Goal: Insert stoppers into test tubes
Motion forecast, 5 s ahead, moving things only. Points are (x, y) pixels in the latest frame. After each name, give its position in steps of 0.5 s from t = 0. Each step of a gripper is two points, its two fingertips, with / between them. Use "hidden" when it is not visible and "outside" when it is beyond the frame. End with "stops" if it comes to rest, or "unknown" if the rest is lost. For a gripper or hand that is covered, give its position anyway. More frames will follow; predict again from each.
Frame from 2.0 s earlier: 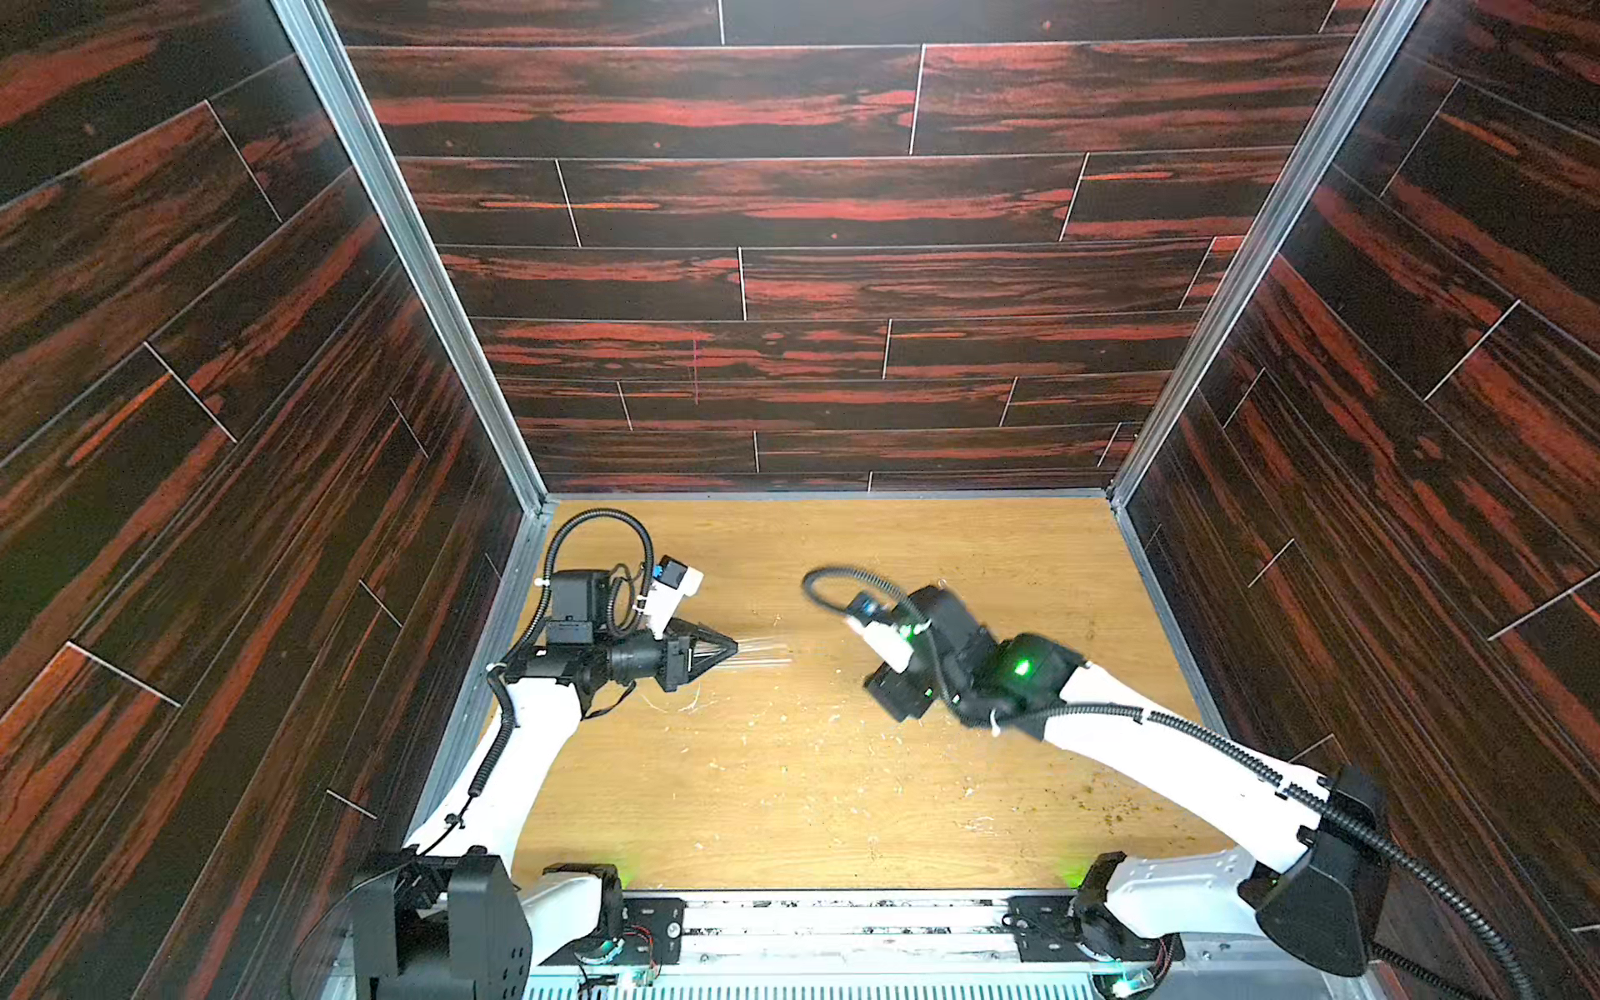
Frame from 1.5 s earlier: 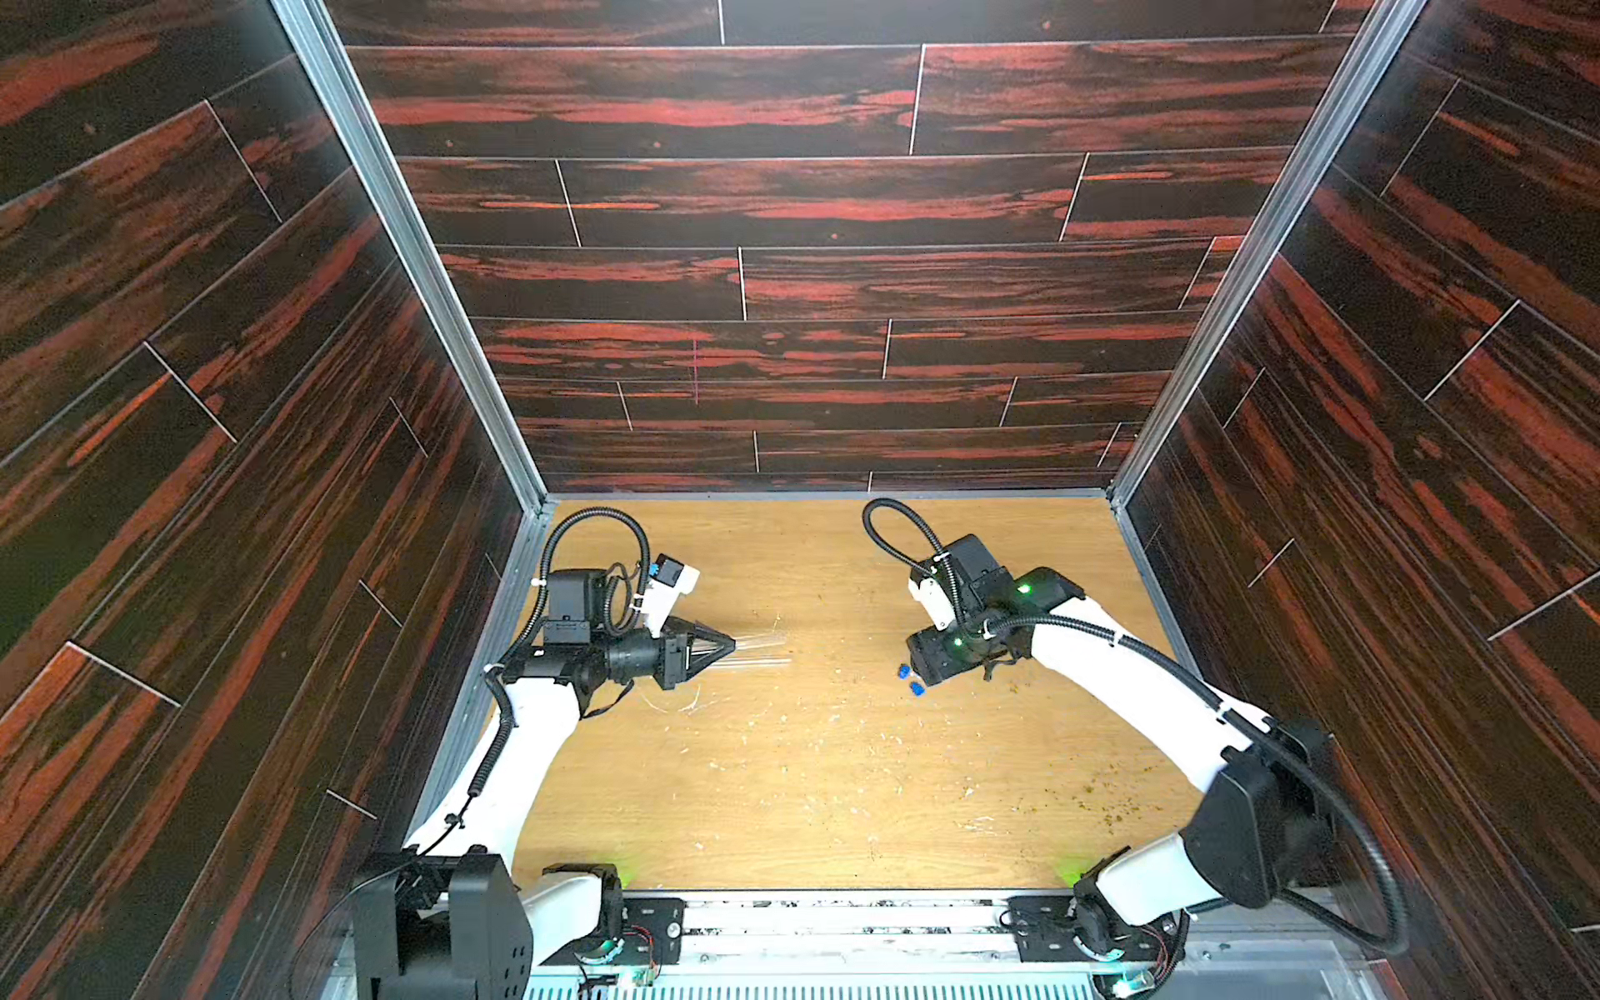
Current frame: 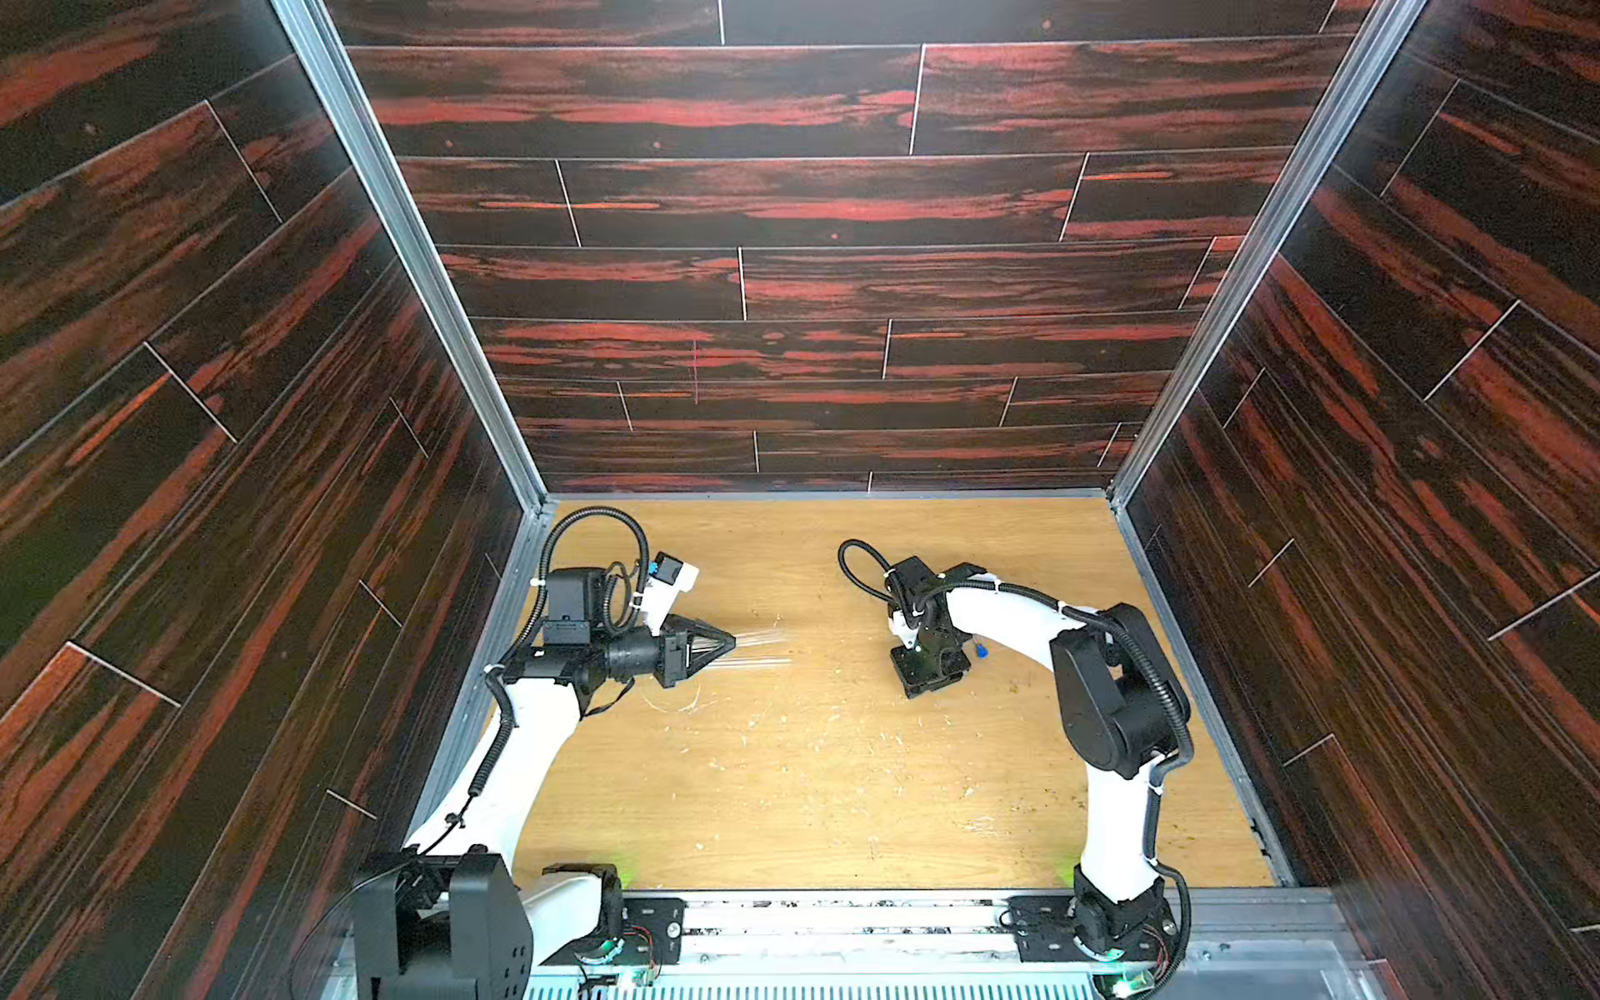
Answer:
clear test tube: (743, 642) (743, 642) (745, 644) (748, 646) (750, 647) (772, 662) (788, 673) (796, 681) stops
robot's left gripper: (728, 638)/(732, 641) (728, 637)/(732, 641) (728, 637)/(732, 641) (729, 638)/(733, 641) (735, 642)/(739, 645) (758, 655)/(761, 658) (779, 669)/(782, 673) (787, 676)/(789, 679) stops
robot's right gripper: (912, 687)/(933, 680) (916, 686)/(928, 681) (918, 685)/(926, 682) (919, 686)/(926, 683) (929, 678)/(936, 675) (907, 662)/(913, 656) (877, 674)/(882, 666) (868, 690)/(872, 681) stops

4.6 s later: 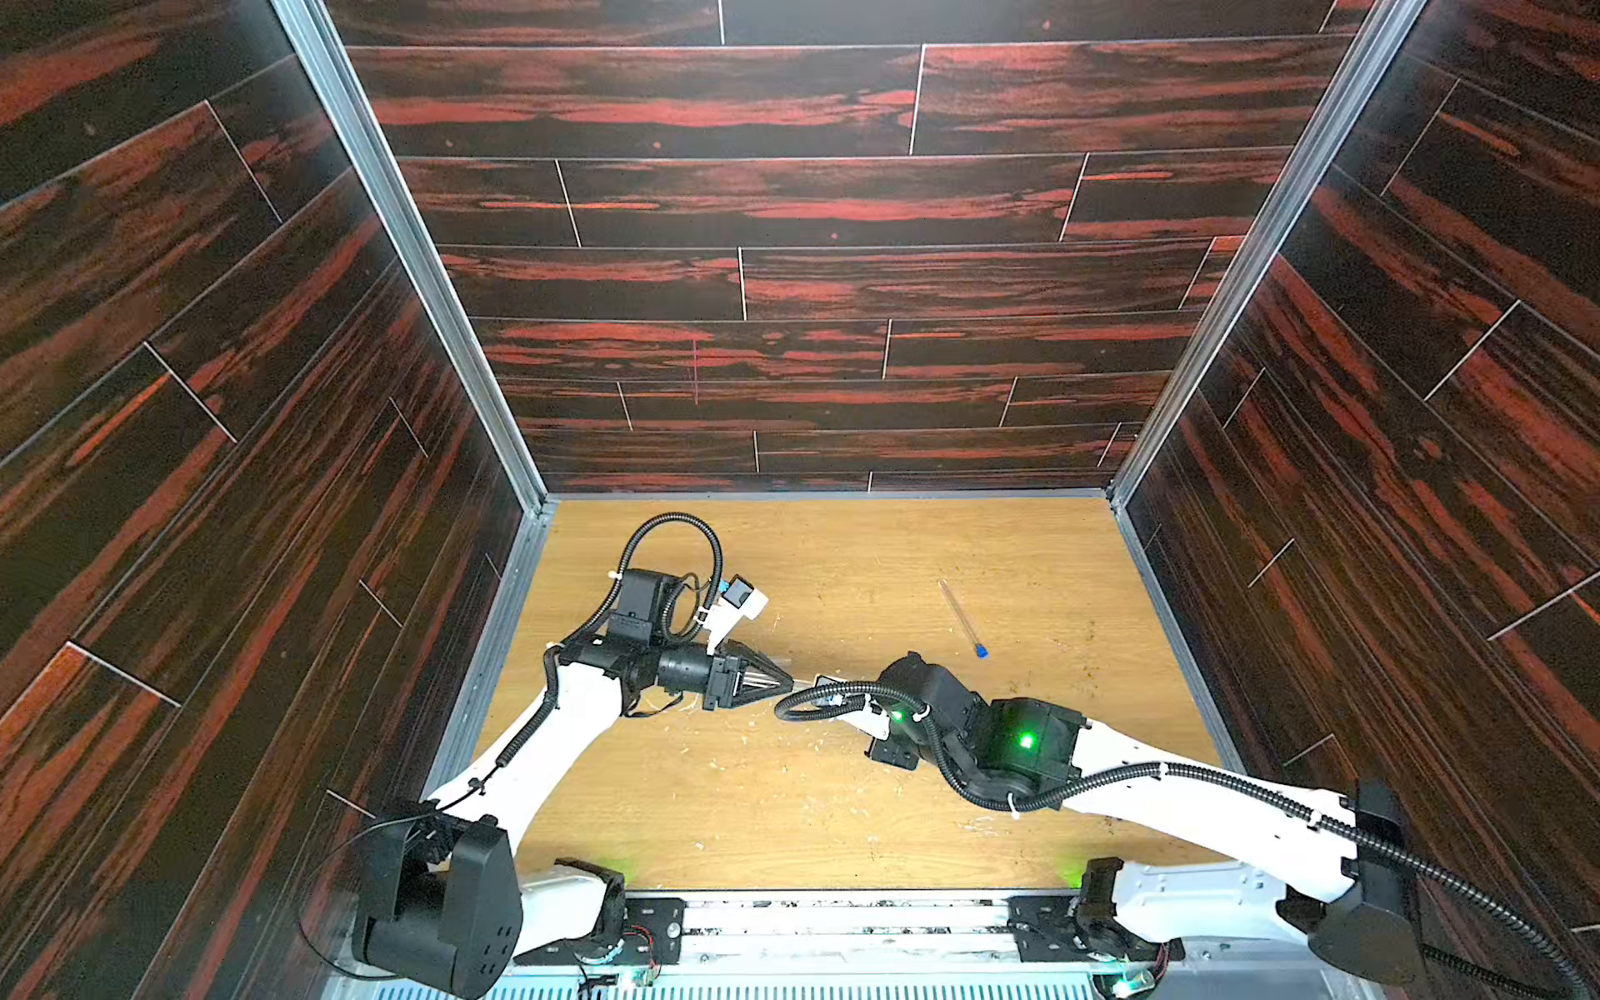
blue stopper: hidden hidden hidden hidden hidden hidden (875, 727) (975, 745) (1000, 767) (997, 795) (981, 809)
clear test tube: (800, 687) (802, 688) (804, 689) (805, 690) (808, 691) (803, 683) (792, 667) (770, 642) (760, 635) stops
robot's left gripper: (791, 682)/(792, 685) (794, 683)/(795, 686) (797, 686)/(798, 689) (796, 685)/(798, 689) (797, 685)/(799, 689) (800, 687)/(801, 691) (779, 663)/(781, 667) (755, 638)/(758, 641) stops
robot's right gripper: (862, 694)/(866, 684) (862, 695)/(866, 686) (864, 698)/(868, 689) (861, 696)/(864, 687) (850, 694)/(855, 680) (825, 694)/(838, 662) (846, 663)/(868, 629) (889, 634)/(921, 612) (936, 665)/(973, 662) (940, 725)/(976, 728) (923, 714)/(953, 719)

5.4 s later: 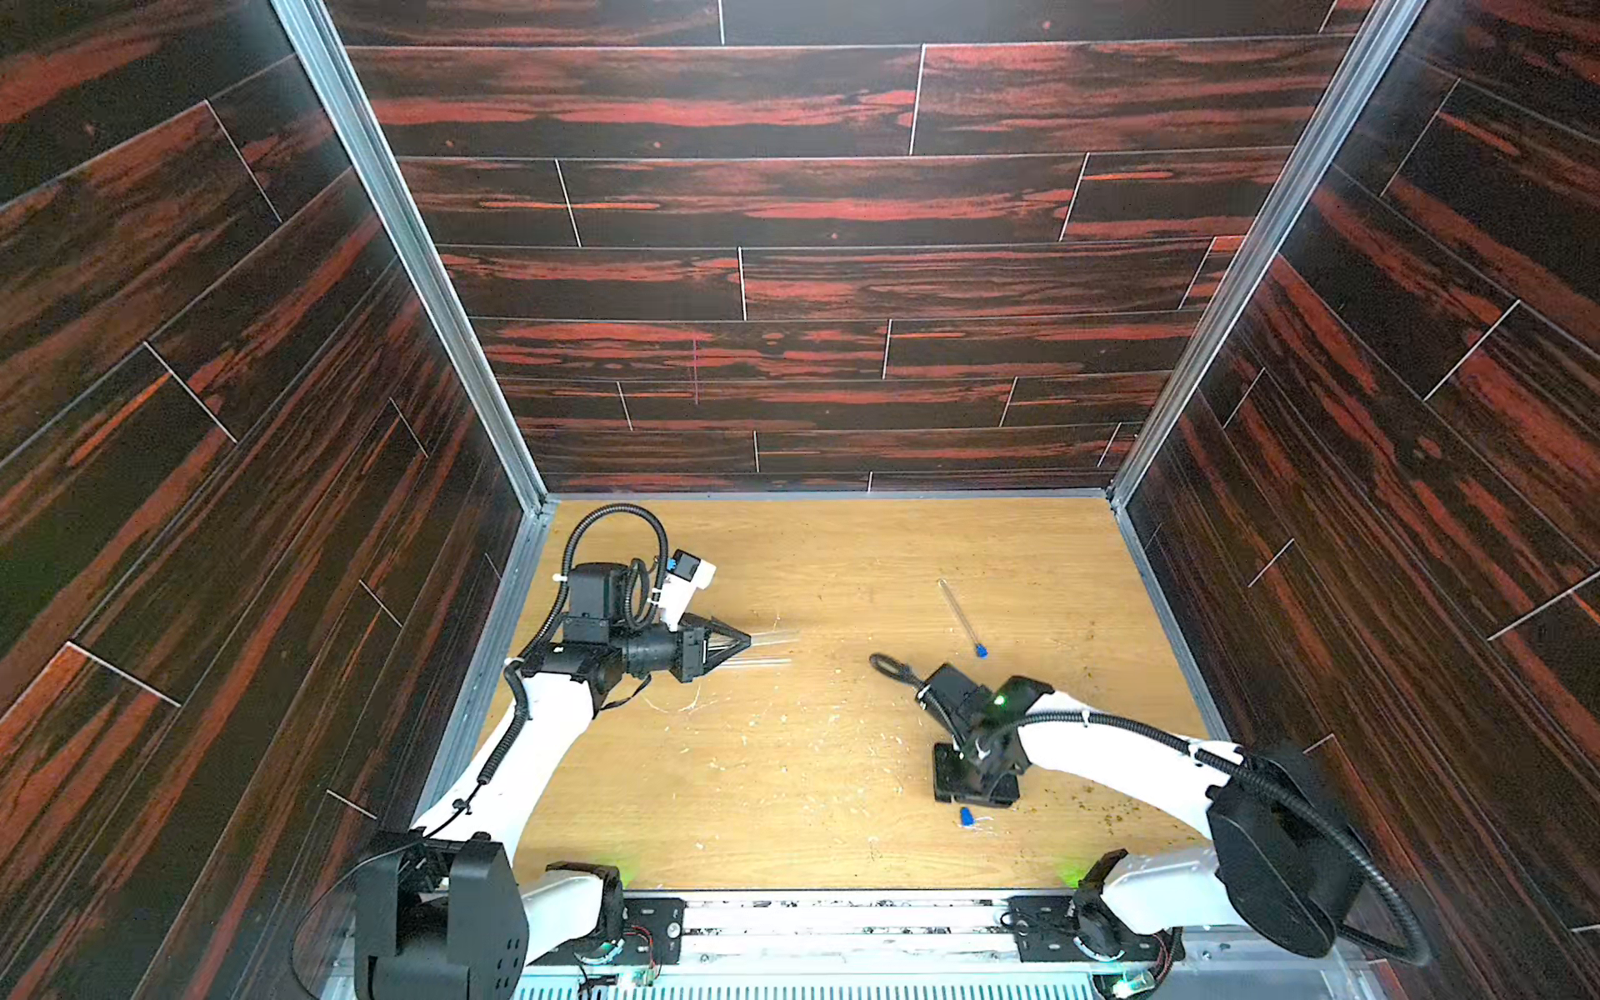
robot's right gripper: (942, 790)/(976, 793) (938, 813)/(974, 815) (943, 817)/(970, 819) (944, 817)/(967, 819) (944, 817)/(965, 819) (944, 817)/(963, 818) (942, 813)/(956, 814) (941, 813)/(956, 814) (942, 813)/(955, 813) (944, 810)/(956, 810) (910, 732)/(921, 728)

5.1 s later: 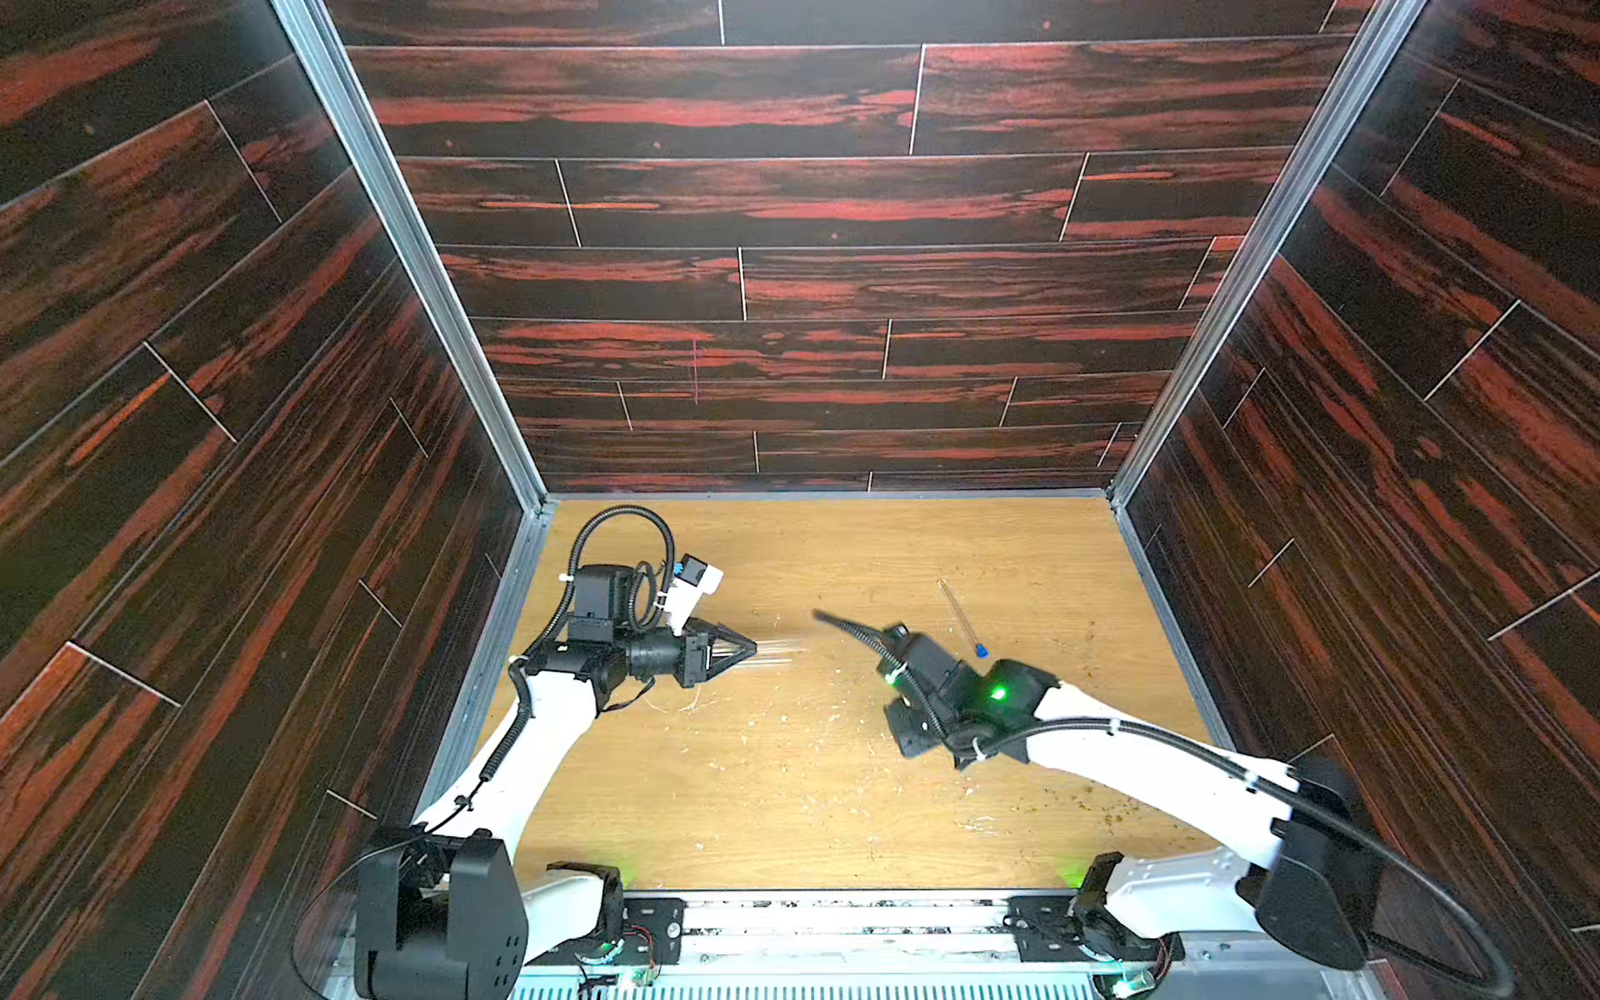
blue stopper: hidden hidden (920, 740) hidden hidden hidden hidden hidden hidden (983, 720) (983, 720)
robot's right gripper: (904, 710)/(915, 705) (893, 674)/(902, 662) (906, 674)/(925, 661) (932, 707)/(959, 702) (966, 720)/(988, 725) (957, 720)/(978, 728) (966, 712)/(986, 721) (972, 700)/(990, 708) stops

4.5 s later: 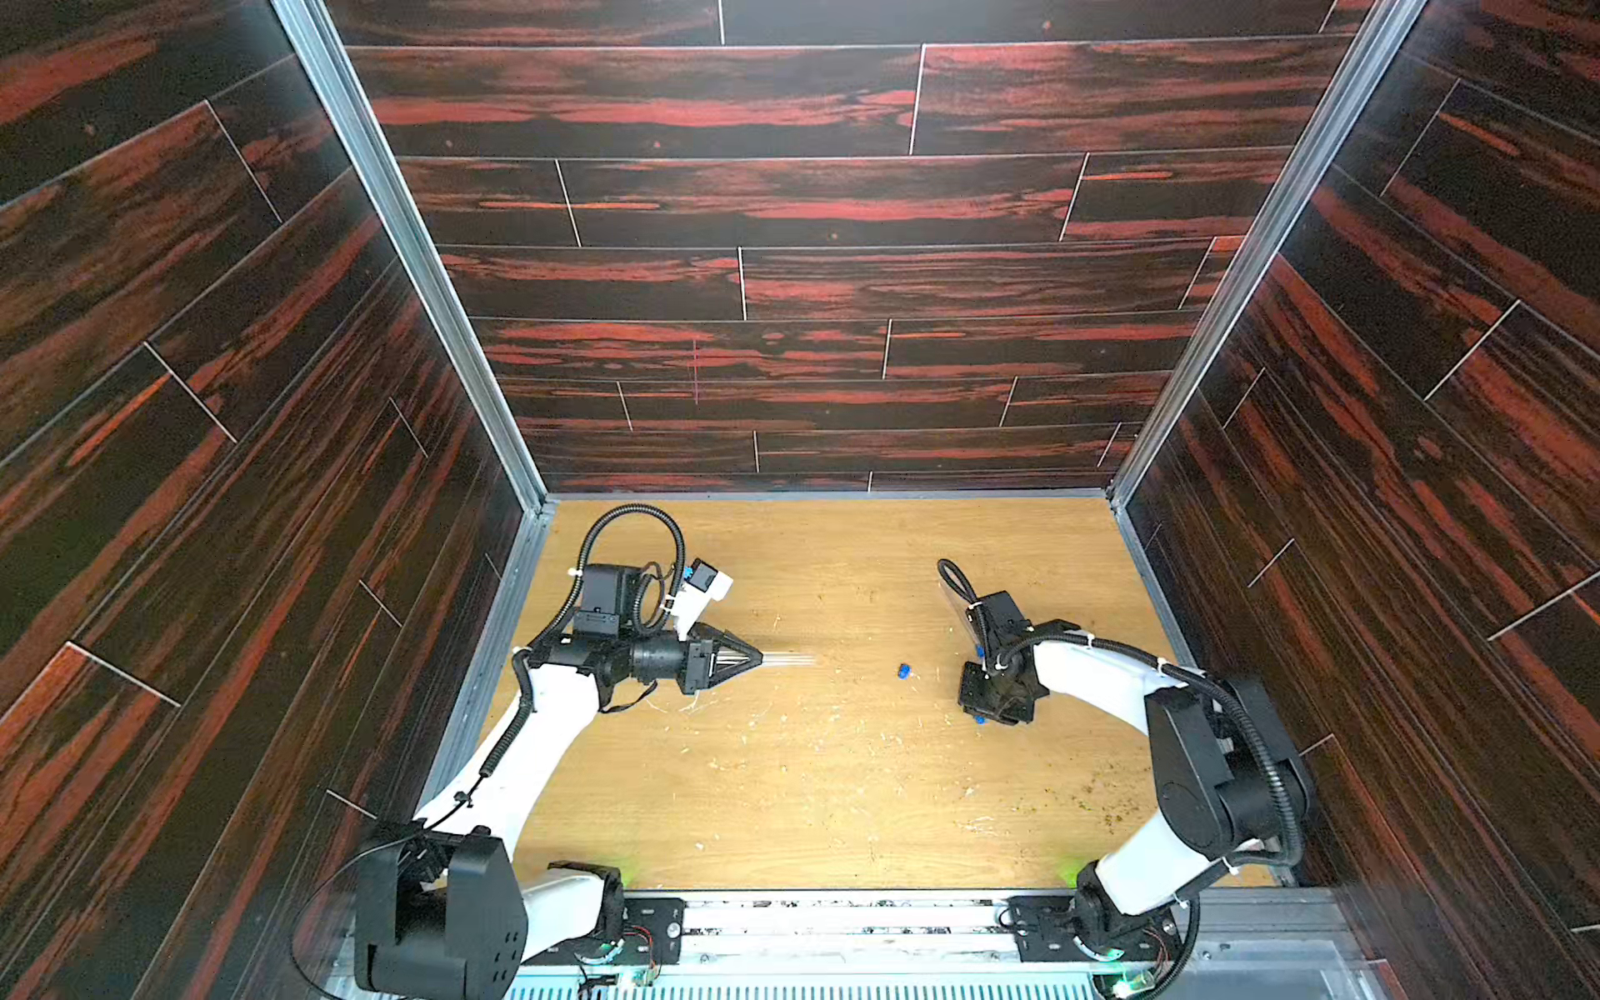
blue stopper: (983, 720) (983, 720) (983, 720) (983, 720) (983, 718) (981, 708) (978, 695) (961, 682) (933, 668) (921, 651) (913, 633)
clear test tube: (770, 657) (770, 656) (770, 655) (770, 655) (770, 655) (769, 650) (768, 643) (792, 634) (832, 624) (846, 625) (853, 628)
robot's left gripper: (756, 654)/(759, 657) (756, 653)/(759, 657) (755, 653)/(758, 656) (754, 653)/(758, 656) (754, 653)/(758, 656) (754, 653)/(758, 656) (753, 646)/(756, 649) (798, 619)/(803, 622) (830, 616)/(835, 617) (844, 623)/(849, 624) (849, 627)/(853, 628)
robot's right gripper: (975, 703)/(993, 707) (976, 707)/(995, 709) (978, 708)/(994, 708) (979, 704)/(994, 704) (979, 703)/(993, 703) (982, 703)/(992, 704) (982, 700)/(992, 701) (948, 665)/(954, 671) (933, 653)/(933, 661) (918, 627)/(915, 636) (917, 612)/(914, 620)

